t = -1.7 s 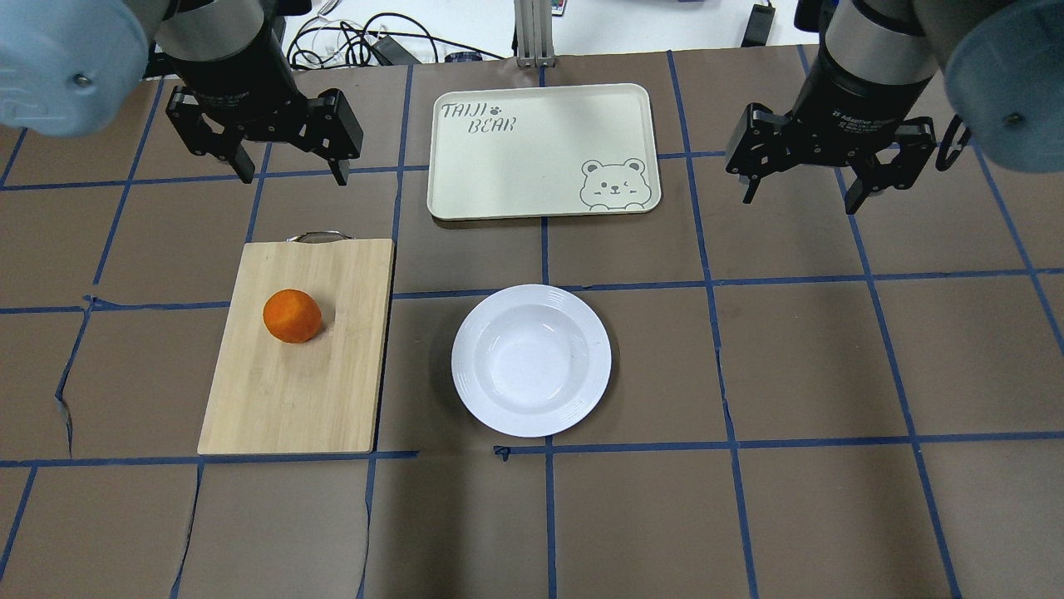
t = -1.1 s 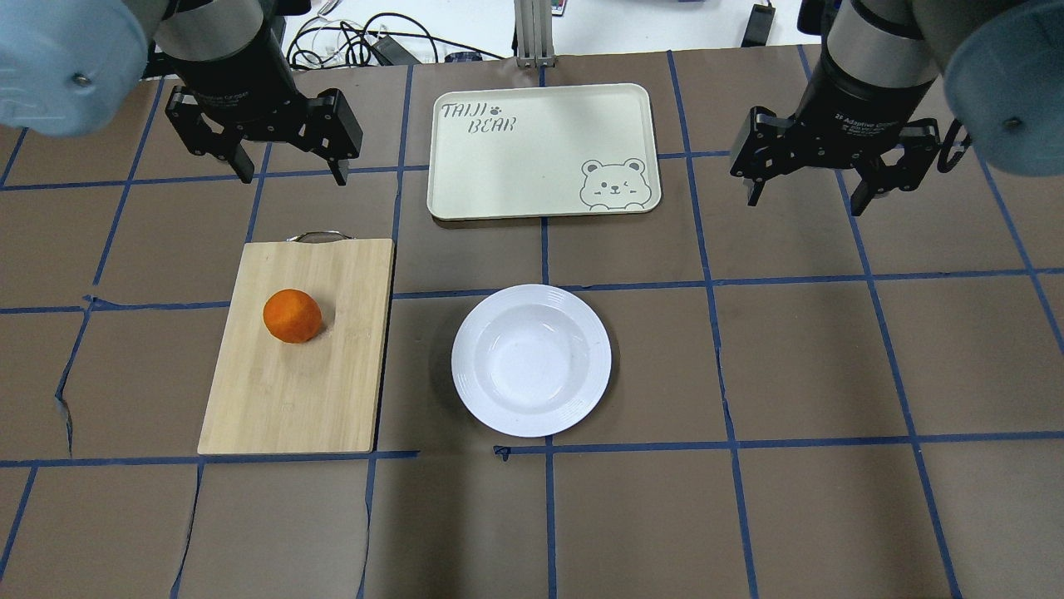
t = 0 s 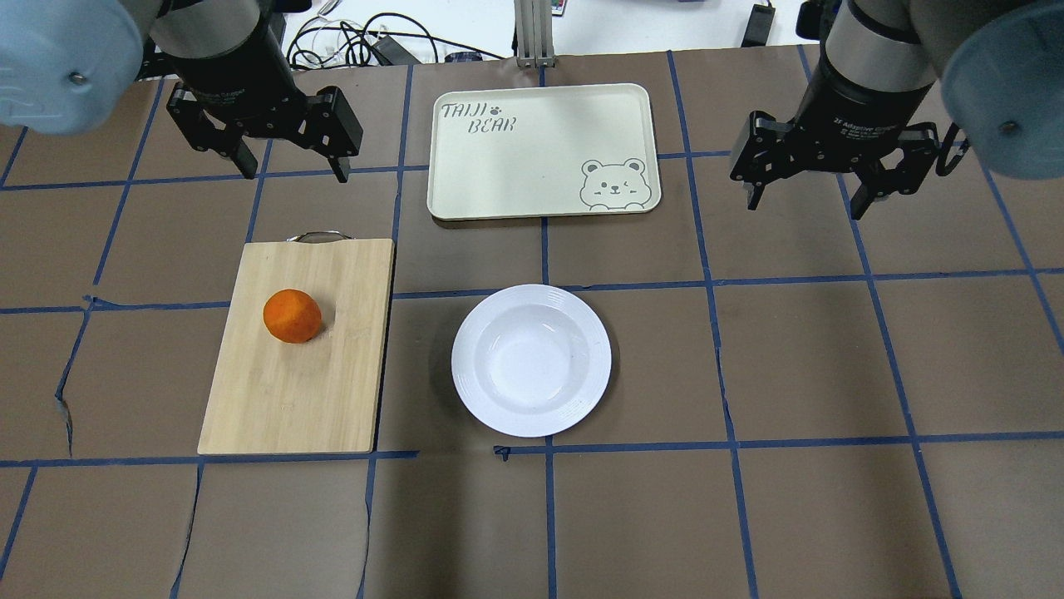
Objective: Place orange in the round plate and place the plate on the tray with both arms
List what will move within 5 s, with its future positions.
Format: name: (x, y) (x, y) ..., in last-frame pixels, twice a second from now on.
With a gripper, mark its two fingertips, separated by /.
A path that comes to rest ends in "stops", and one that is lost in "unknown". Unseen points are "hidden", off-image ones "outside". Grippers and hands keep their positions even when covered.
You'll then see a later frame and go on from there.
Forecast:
orange: (293, 316) (293, 316) (293, 316) (293, 316) (293, 316) (293, 316) (293, 316) (291, 316) (299, 295) (399, 295) (496, 331)
robot's left gripper: (256, 173)/(341, 174) (267, 166)/(351, 166) (269, 168)/(352, 168) (273, 195)/(351, 195) (257, 252)/(324, 251) (246, 286)/(309, 287) (255, 302)/(315, 304) (266, 316)/(319, 318) (280, 296)/(326, 295) (367, 282)/(414, 275) (479, 328)/(529, 320)

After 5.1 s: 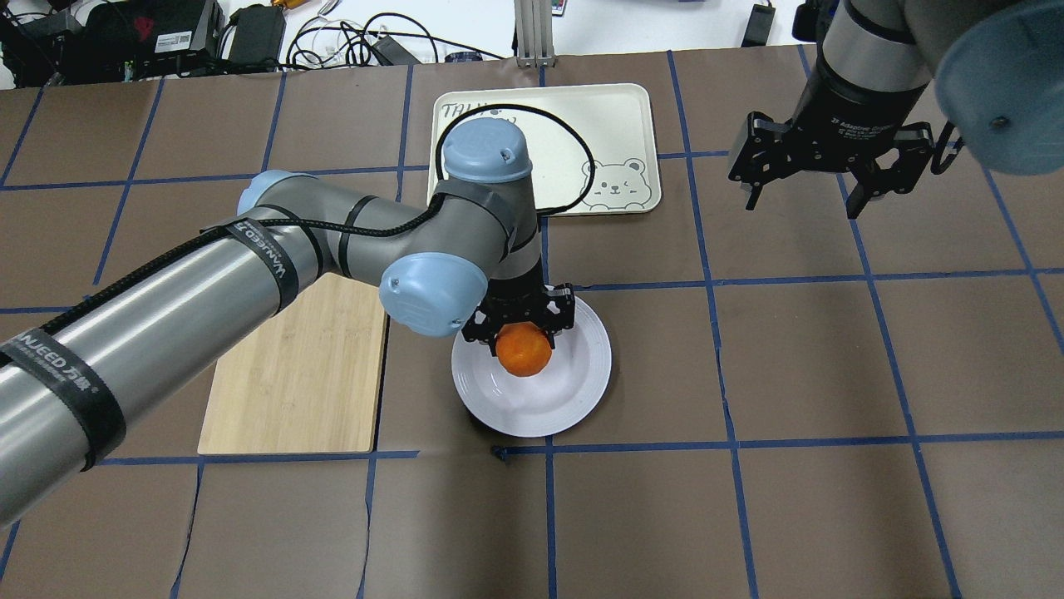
orange: (524, 349) (534, 368) stops
robot's left gripper: (496, 345)/(546, 338) (507, 370)/(557, 363) (475, 313)/(539, 299) (378, 232)/(452, 215) (275, 185)/(360, 175) (265, 156)/(349, 149) (275, 155)/(357, 144) (271, 164)/(353, 152) stops
robot's right gripper: (755, 201)/(846, 209) (749, 205)/(840, 213) (742, 203)/(831, 214) (737, 199)/(817, 215) (681, 228)/(743, 246) (634, 256)/(684, 274) (595, 279)/(643, 290) (578, 311)/(625, 318) (568, 322)/(610, 326) (567, 330)/(598, 332) (571, 336)/(590, 337)

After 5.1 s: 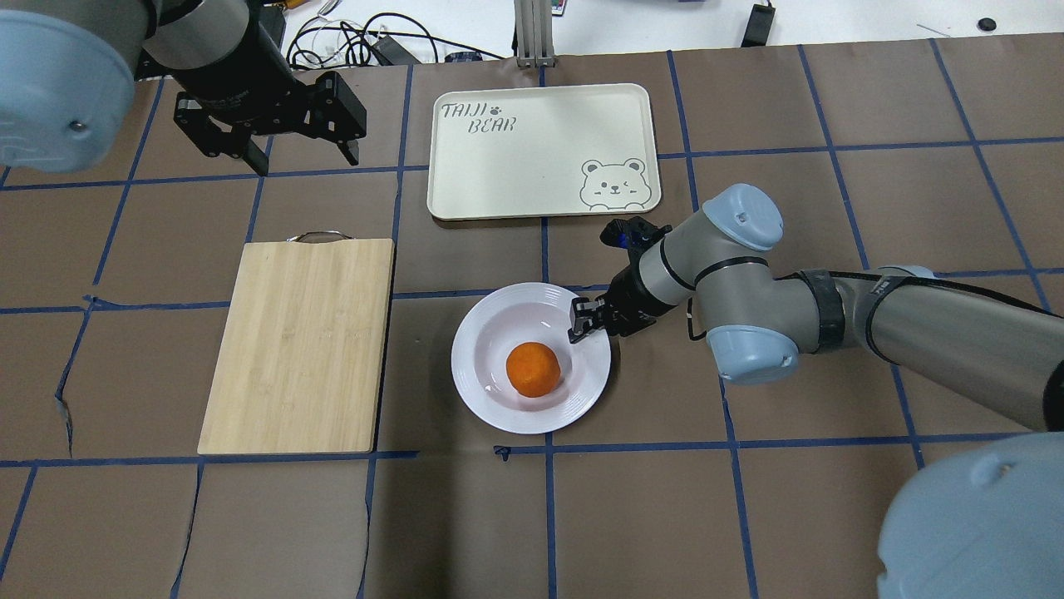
orange: (534, 369) (534, 356) (526, 339) (522, 309) (524, 250) (530, 173) (536, 135) (537, 139) stops
white round plate: (530, 358) (533, 349) (527, 329) (522, 299) (524, 241) (530, 166) (536, 129) (539, 132) stops
robot's right gripper: (573, 336)/(587, 337) (578, 333)/(582, 334) (574, 314)/(578, 314) (561, 295)/(564, 296) (571, 236)/(574, 237) (573, 159)/(575, 161) (578, 132)/(580, 134) (579, 134)/(582, 136) (582, 135)/(588, 138) (581, 110)/(618, 127) (620, 103)/(673, 119)

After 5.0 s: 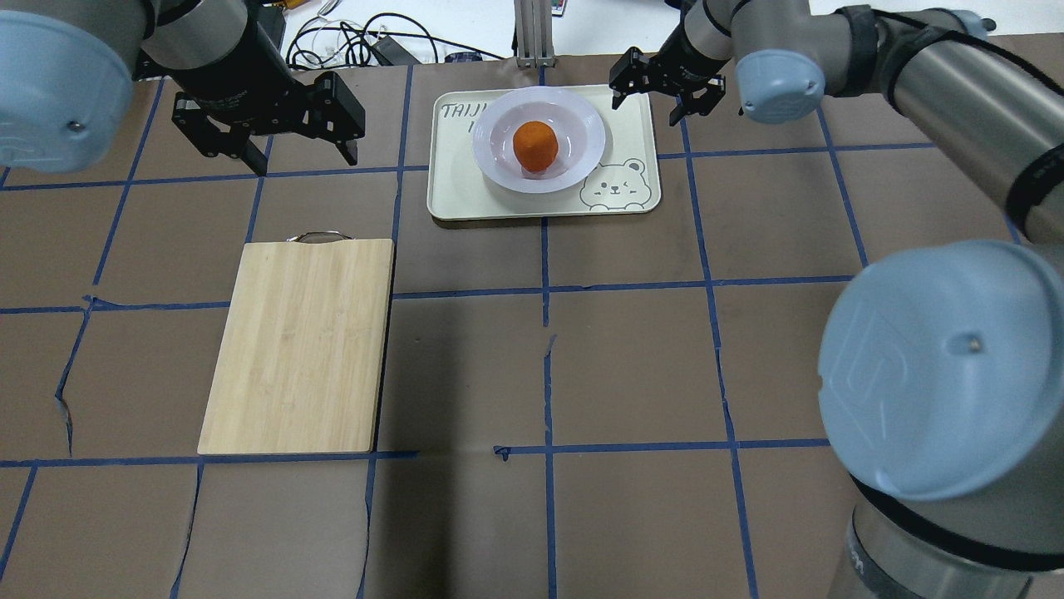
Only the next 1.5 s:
robot's right gripper: (620, 103)/(673, 119) (683, 128)/(753, 140) (720, 187)/(802, 197) (723, 196)/(809, 203)

